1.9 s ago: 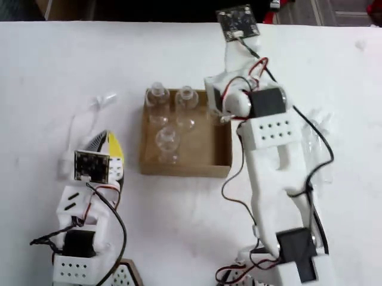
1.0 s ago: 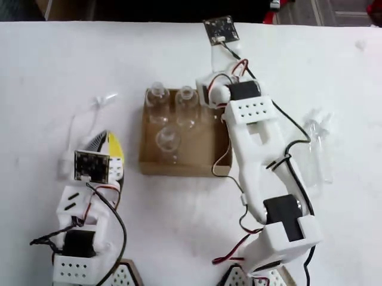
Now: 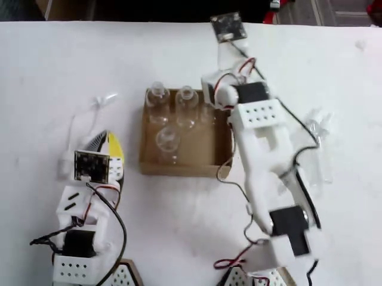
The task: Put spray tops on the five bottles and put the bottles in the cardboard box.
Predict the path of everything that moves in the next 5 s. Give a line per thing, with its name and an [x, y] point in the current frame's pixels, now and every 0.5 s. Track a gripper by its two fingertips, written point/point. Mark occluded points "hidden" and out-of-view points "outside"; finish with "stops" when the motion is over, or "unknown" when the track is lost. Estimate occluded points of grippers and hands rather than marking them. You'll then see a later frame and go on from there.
clear plastic bottle: [318, 156] hidden [318, 156] [318, 156] [318, 156] [318, 156] [318, 156] [325, 154] [322, 153] [313, 155] [292, 158]
right gripper: [211, 95]/[233, 92] [313, 98]/[335, 102] [318, 119]/[339, 125] [304, 127]/[325, 132] [305, 128]/[324, 133] [305, 129]/[320, 133] [306, 129]/[320, 132] [317, 121]/[330, 125] [313, 115]/[326, 119] [303, 116]/[317, 118] [287, 114]/[305, 115]

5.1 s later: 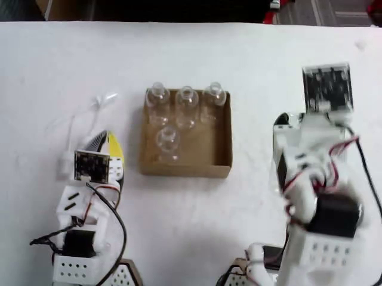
clear plastic bottle: [288, 158] [270, 131] [243, 124] [219, 129] [217, 137] [216, 146] [215, 149] stops
right gripper: [284, 113]/[302, 114] [257, 105]/[274, 103] [230, 102]/[246, 97] [206, 111]/[221, 104] [204, 120]/[218, 115] [205, 132]/[218, 127] [206, 136]/[218, 132] [206, 137]/[218, 132] [206, 137]/[218, 132] [208, 137]/[225, 131] [209, 138]/[230, 130]

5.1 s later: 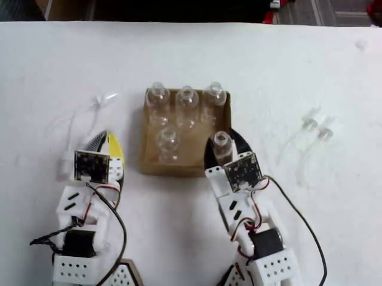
left gripper: [106, 130]/[110, 131] [106, 130]/[110, 131] [95, 125]/[101, 126] [74, 103]/[83, 107] [74, 95]/[83, 100] [81, 95]/[90, 100] [88, 95]/[100, 103] [94, 95]/[110, 105] [100, 96]/[119, 109] [105, 98]/[124, 117] [108, 103]/[124, 120]
right gripper: [209, 138]/[232, 129] [260, 131]/[279, 128] [278, 124]/[284, 125] [273, 122]/[279, 123] [267, 123]/[274, 124] [261, 125]/[268, 125] [260, 125]/[267, 125] stops

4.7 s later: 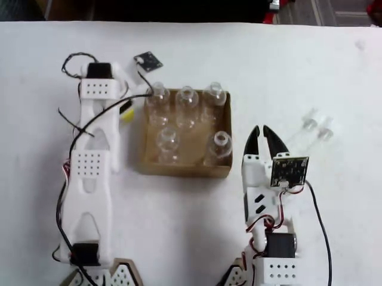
white spray top with tube: hidden hidden hidden hidden hidden hidden [97, 57] [112, 43] [131, 31] [138, 46] [145, 61]
left gripper: [106, 100]/[123, 120] [109, 105]/[125, 120] [110, 97]/[121, 106] [111, 85]/[119, 91] [114, 86]/[123, 92] [115, 83]/[126, 88] [99, 54]/[117, 55] [106, 27]/[124, 27] [123, 18]/[139, 16] [131, 34]/[146, 32] [139, 50]/[153, 47]

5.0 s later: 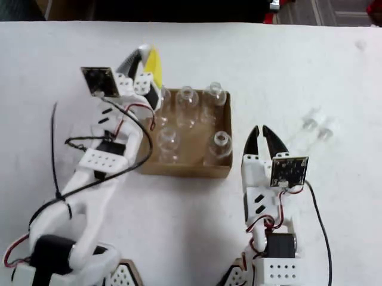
white spray top with tube: [144, 60] [150, 71] [154, 81] [156, 86] [156, 88] stops
left gripper: [139, 49]/[153, 46] [144, 59]/[158, 58] [149, 68]/[163, 67] [149, 70]/[171, 71] [140, 67]/[177, 72] [105, 68]/[151, 73] [60, 113]/[107, 121] [48, 130]/[91, 135] [45, 141]/[82, 140] [40, 146]/[69, 141] [38, 133]/[51, 125]

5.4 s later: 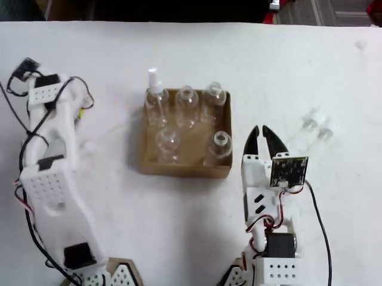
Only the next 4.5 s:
white spray top with tube: [94, 144] [94, 144] hidden hidden hidden hidden [82, 192] stops
left gripper: [61, 126]/[76, 122] [64, 124]/[81, 119] [78, 124]/[94, 120] [95, 126]/[111, 124] [106, 156]/[118, 156] [93, 170]/[103, 170] [58, 163]/[66, 161] [43, 168]/[52, 158] [49, 168]/[63, 143] [51, 171]/[62, 147]

